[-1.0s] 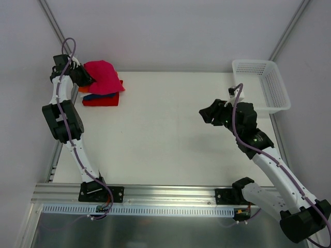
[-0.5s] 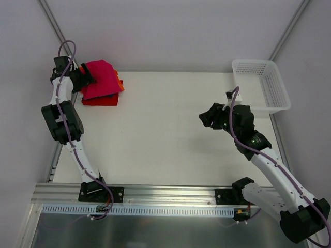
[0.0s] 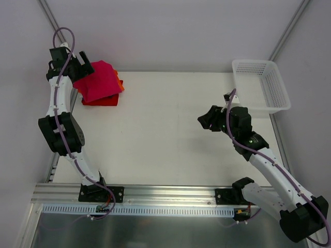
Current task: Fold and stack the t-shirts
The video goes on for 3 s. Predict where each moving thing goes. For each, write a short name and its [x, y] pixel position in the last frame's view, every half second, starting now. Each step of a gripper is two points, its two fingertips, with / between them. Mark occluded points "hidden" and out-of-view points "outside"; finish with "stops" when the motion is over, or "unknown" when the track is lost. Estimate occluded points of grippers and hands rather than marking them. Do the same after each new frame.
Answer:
magenta t-shirt: [98, 82] [99, 83] [99, 83] [95, 84] [90, 83] [92, 84] [96, 86]
robot's left gripper: [80, 78]/[95, 70] [93, 69]/[108, 63] [98, 76]/[111, 70] [89, 78]/[102, 70] [86, 79]/[98, 70] [90, 78]/[102, 69] [97, 66]/[111, 57]

